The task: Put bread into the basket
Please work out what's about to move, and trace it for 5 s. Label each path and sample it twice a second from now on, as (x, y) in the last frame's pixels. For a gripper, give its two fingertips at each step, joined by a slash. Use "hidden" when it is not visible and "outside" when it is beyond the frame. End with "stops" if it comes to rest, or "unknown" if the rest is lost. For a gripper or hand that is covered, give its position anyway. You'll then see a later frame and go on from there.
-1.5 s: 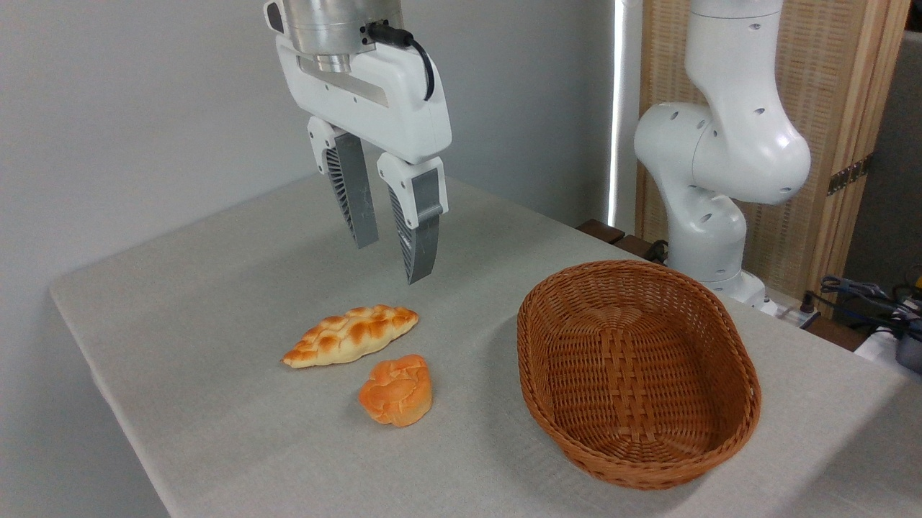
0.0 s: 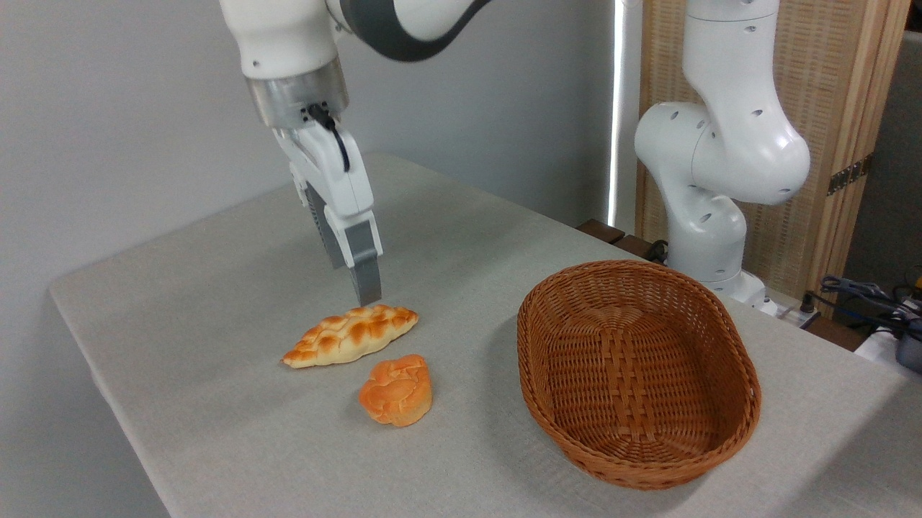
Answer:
long braided bread: (351, 335) (351, 335) (351, 335) (349, 333) (346, 312) (439, 272) (538, 274) (591, 307) (595, 331) stops
robot gripper: (370, 302)/(340, 266) (367, 327)/(338, 289) (364, 345)/(339, 309) (360, 338)/(346, 317) (358, 312)/(347, 297) (452, 274)/(440, 258) (551, 280)/(538, 262) (606, 313)/(591, 292) (605, 323)/(572, 288) (519, 293)/(482, 255) (438, 269)/(396, 230)

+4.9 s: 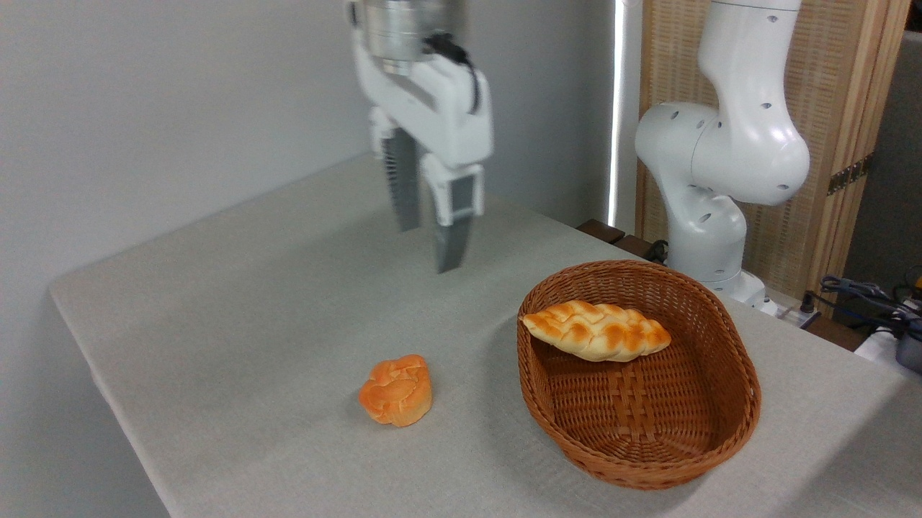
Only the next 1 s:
robot gripper: (449, 269)/(409, 229) (392, 270)/(343, 233) (393, 268)/(347, 235)

